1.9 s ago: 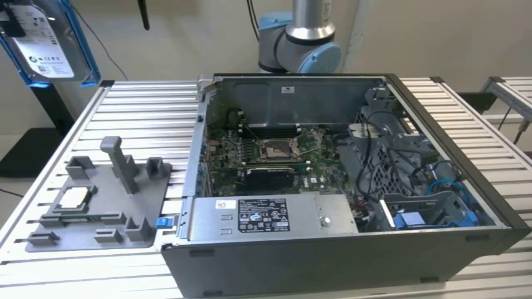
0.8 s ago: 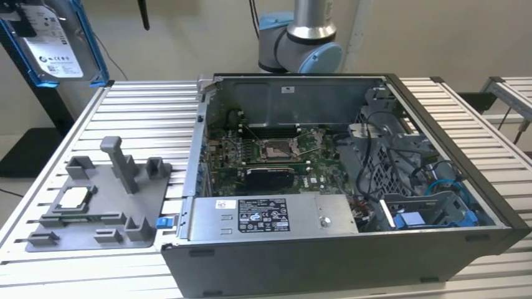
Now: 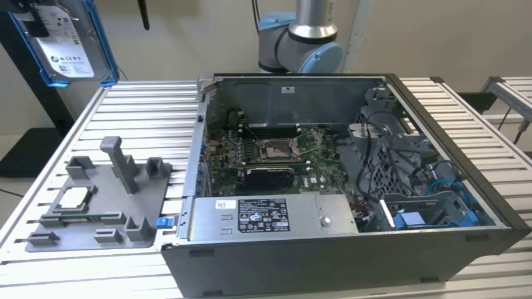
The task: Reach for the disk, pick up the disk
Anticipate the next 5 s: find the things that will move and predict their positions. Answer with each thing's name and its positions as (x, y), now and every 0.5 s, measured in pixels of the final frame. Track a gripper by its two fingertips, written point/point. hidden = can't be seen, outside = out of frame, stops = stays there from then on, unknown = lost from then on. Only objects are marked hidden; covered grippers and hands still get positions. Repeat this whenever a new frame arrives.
hard disk in blue caddy: (63, 37) (71, 37) (79, 37) (86, 36) (93, 36) (101, 36) (110, 36) (118, 36) (125, 35) (132, 35) (138, 35)
gripper: (58, 43)/(58, 43) (66, 43)/(66, 43) (75, 43)/(75, 43) (84, 43)/(84, 43) (92, 43)/(92, 43) (101, 43)/(101, 43) (109, 43)/(109, 43) (116, 43)/(116, 43) (124, 43)/(124, 43) (132, 43)/(132, 43) (139, 43)/(139, 43)

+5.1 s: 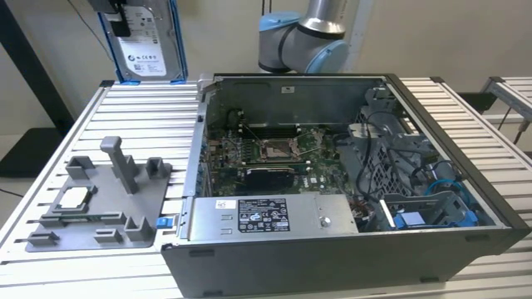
hard disk in blue caddy: (140, 35) (147, 35) (155, 35) (163, 35) (170, 34) (178, 34) (186, 34) (195, 34) (202, 34) (210, 34) (217, 33)
gripper: (140, 42)/(140, 42) (147, 42)/(147, 42) (154, 42)/(154, 42) (161, 42)/(161, 42) (170, 42)/(170, 42) (178, 42)/(178, 42) (186, 42)/(186, 42) (193, 42)/(193, 42) (201, 42)/(201, 42) (208, 42)/(208, 42) (215, 42)/(215, 42)

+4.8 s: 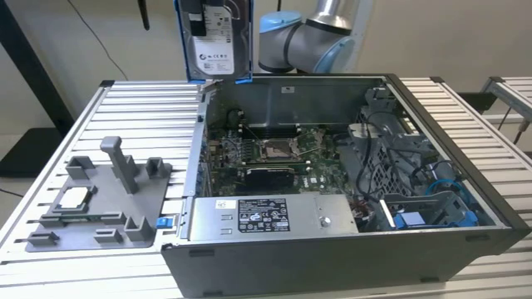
hard disk in blue caddy: (214, 33) (222, 33) (229, 33) (236, 33) (243, 33) (249, 33) (256, 33) (261, 33) (267, 33) (273, 32) (280, 32)
gripper: (212, 42)/(212, 42) (219, 42)/(219, 42) (226, 42)/(226, 42) (232, 42)/(232, 42) (238, 42)/(238, 42) (243, 41)/(243, 41) (249, 41)/(249, 41) (254, 41)/(254, 41) (259, 41)/(259, 41) (267, 41)/(267, 41) (273, 41)/(273, 41)

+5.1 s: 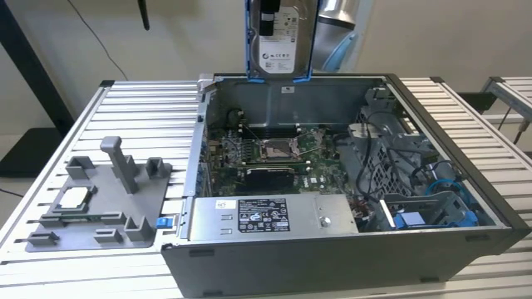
hard disk in blue caddy: (282, 32) (282, 32) (282, 32) (282, 33) (283, 35) (286, 37) (288, 40) (291, 42) (293, 45) (296, 48) (298, 50)
gripper: (274, 41)/(274, 41) (275, 41)/(275, 41) (275, 41)/(275, 41) (275, 42)/(275, 42) (276, 44)/(276, 44) (278, 47)/(278, 47) (279, 51)/(279, 51) (282, 54)/(282, 54) (284, 58)/(284, 58) (286, 61)/(286, 61) (288, 63)/(288, 63)

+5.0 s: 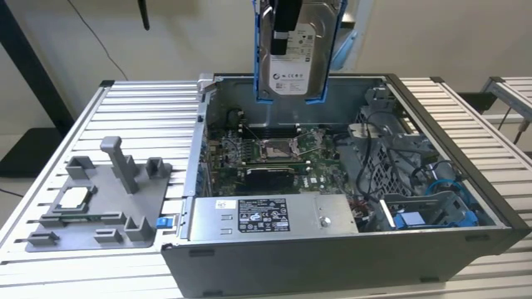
hard disk in blue caddy: (298, 50) (301, 53) (304, 55) (305, 57) (305, 57) (305, 58) (307, 60) (309, 62) (310, 64) (312, 66) (315, 70)
gripper: (288, 63)/(288, 63) (291, 67)/(291, 67) (293, 70)/(293, 70) (295, 72)/(295, 72) (295, 72)/(295, 72) (295, 72)/(295, 72) (296, 74)/(296, 74) (297, 77)/(297, 77) (299, 80)/(299, 80) (300, 83)/(300, 83) (302, 86)/(302, 86)

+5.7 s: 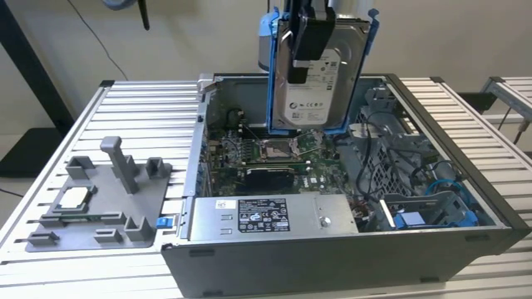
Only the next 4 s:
hard disk in blue caddy: (319, 76) (326, 79) (332, 82) (339, 86) (345, 90) (352, 94) (359, 98) (367, 102) (374, 106)
gripper: (307, 93)/(307, 93) (312, 97)/(312, 97) (317, 101)/(317, 101) (323, 104)/(323, 104) (329, 108)/(329, 108) (335, 112)/(335, 112) (341, 116)/(341, 116) (346, 120)/(346, 120) (351, 123)/(351, 123)

